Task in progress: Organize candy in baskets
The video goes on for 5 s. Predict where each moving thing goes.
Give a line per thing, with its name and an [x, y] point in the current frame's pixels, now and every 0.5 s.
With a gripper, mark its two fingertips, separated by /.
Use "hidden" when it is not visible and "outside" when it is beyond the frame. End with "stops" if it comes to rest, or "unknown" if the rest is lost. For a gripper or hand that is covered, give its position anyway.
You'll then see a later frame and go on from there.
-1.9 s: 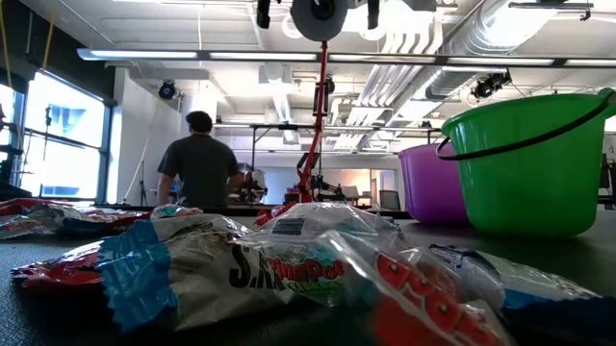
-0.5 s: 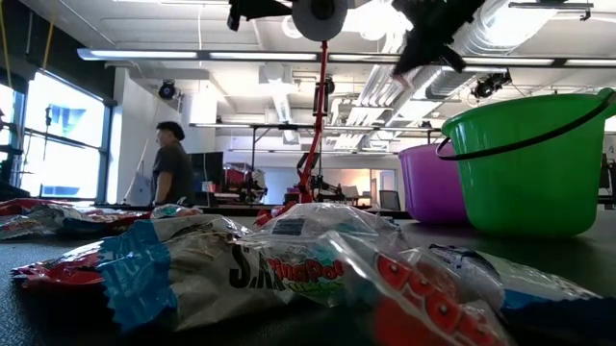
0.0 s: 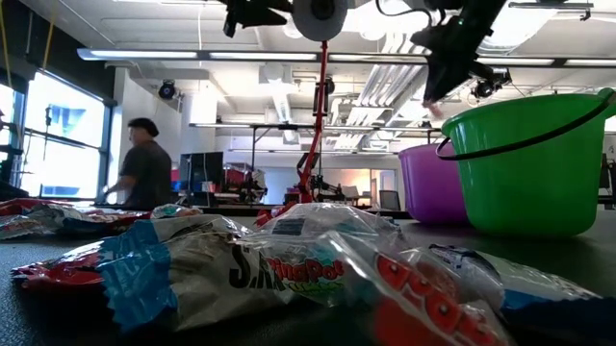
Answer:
small pink wrapped candy: [190, 212] [190, 212] [190, 212] [190, 212] [190, 212] [190, 212] hidden hidden hidden [255, 111] [304, 6]
left gripper: [287, 22]/[294, 10] [234, 89]/[245, 86] [184, 164]/[194, 167] [175, 207]/[185, 211] [186, 209]/[198, 211] [195, 211]/[208, 212] [192, 215]/[202, 214] [191, 217]/[198, 216] [208, 194]/[214, 193] [256, 106]/[261, 105] [301, 0]/[305, 0]
right gripper: [423, 102]/[429, 105] [428, 101]/[443, 108] [415, 93]/[428, 101] [401, 82]/[413, 94] [398, 80]/[410, 91] [395, 77]/[407, 89] [393, 74]/[404, 87] [392, 72]/[402, 86] [389, 68]/[399, 82] [384, 62]/[394, 76] outside

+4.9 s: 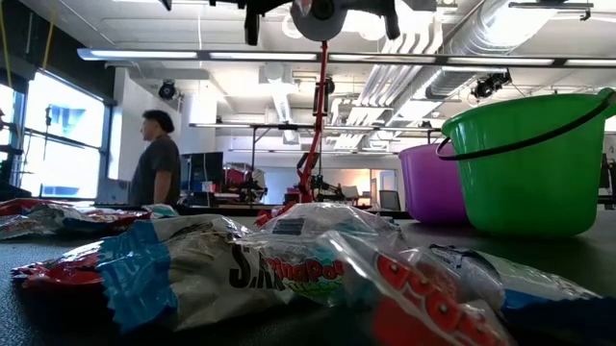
small pink wrapped candy: [304, 6] hidden hidden hidden hidden hidden hidden [396, 68] [447, 92] [475, 100] hidden
left gripper: [301, 0]/[305, 0] outside outside outside outside outside outside [277, 12]/[277, 9] outside outside outside
right gripper: outside outside outside outside outside outside outside [385, 71]/[389, 75] [439, 96]/[444, 98] [461, 108]/[467, 110] [446, 104]/[454, 110]

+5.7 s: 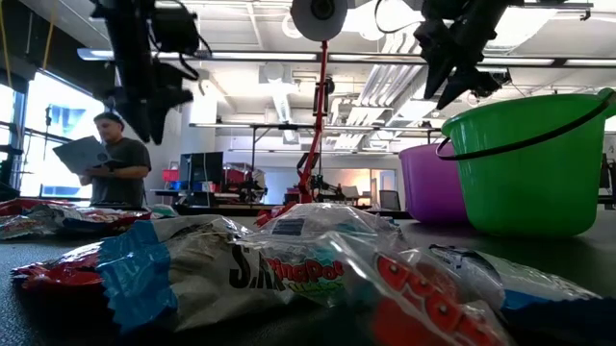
teal candy in clear wrapper: [161, 211] [161, 211] [161, 211] [161, 211] [164, 211] [175, 208] [216, 165] [284, 65] [300, 11] [303, 3] hidden
left gripper: [146, 143]/[159, 145] [150, 177]/[156, 177] [159, 193]/[164, 191] [160, 205]/[166, 202] [159, 215]/[165, 212] [172, 213]/[177, 211] [215, 167]/[220, 165] [281, 60]/[285, 57] [299, 7]/[303, 5] [302, 0]/[305, 0] outside
right gripper: [425, 99]/[437, 110] [424, 97]/[435, 107] [422, 95]/[433, 106] [418, 92]/[429, 104] [414, 91]/[426, 102] [411, 89]/[422, 101] [393, 71]/[403, 86] [353, 27]/[360, 39] [324, 0]/[329, 6] [312, 0]/[315, 8] [310, 0]/[313, 5]

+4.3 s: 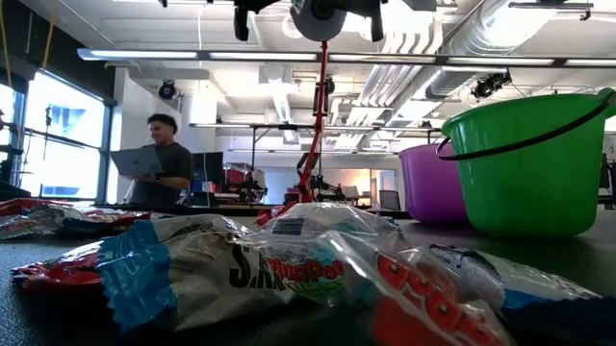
teal candy in clear wrapper: [303, 3] hidden hidden hidden hidden [411, 96] [437, 110] hidden hidden hidden hidden
left gripper: [302, 0]/[305, 0] outside outside outside outside outside [285, 3]/[286, 0] [243, 52]/[247, 47] [174, 115]/[185, 108] [239, 76]/[247, 60] [285, 116]/[295, 101]
right gripper: [313, 0]/[317, 10] [310, 0]/[313, 6] [310, 0]/[313, 4] [311, 0]/[314, 3] [338, 25]/[341, 28] [402, 86]/[407, 89] [435, 109]/[441, 111] [433, 102]/[442, 109] [425, 80]/[434, 95] [440, 72]/[447, 79] [494, 60]/[502, 61]

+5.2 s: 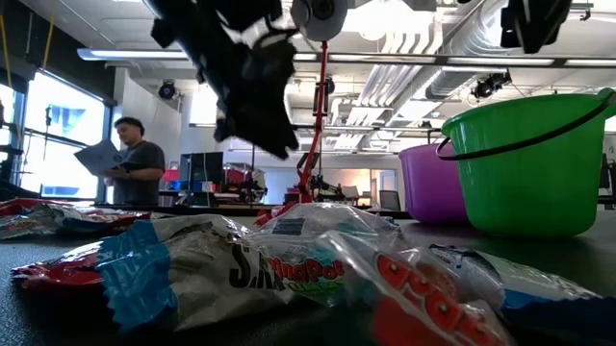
red candy packet: [283, 214] [283, 214] [283, 214] [283, 214] [284, 214] [299, 194] [308, 120] [322, 71] [337, 31] [346, 5] [346, 1]
left gripper: [285, 160]/[298, 149] [269, 210]/[284, 206] [288, 205]/[298, 198] [275, 212]/[297, 205] [279, 213]/[294, 208] [294, 191]/[305, 185] [303, 117]/[312, 110] [317, 68]/[324, 62] [332, 27]/[339, 23] [342, 3]/[347, 0] outside
right gripper: [526, 53]/[535, 53] [536, 49]/[548, 48] [528, 51]/[539, 50] [528, 50]/[539, 49] [526, 51]/[536, 50] [525, 52]/[535, 52] [511, 62]/[517, 63] outside outside outside outside

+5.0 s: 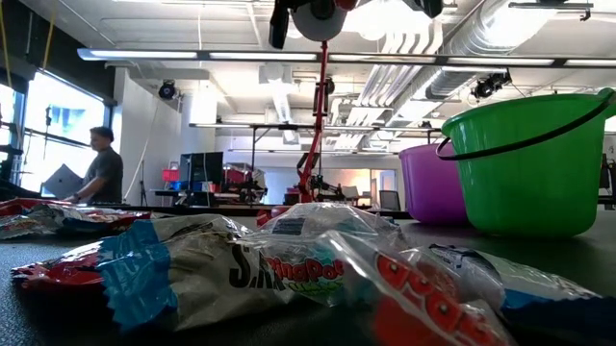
red candy packet: [346, 1] [345, 1] [362, 2] [380, 3] hidden hidden hidden hidden hidden hidden hidden
left gripper: outside outside outside outside outside outside outside outside [290, 175]/[295, 170] [289, 189]/[301, 183] [288, 206]/[308, 200]

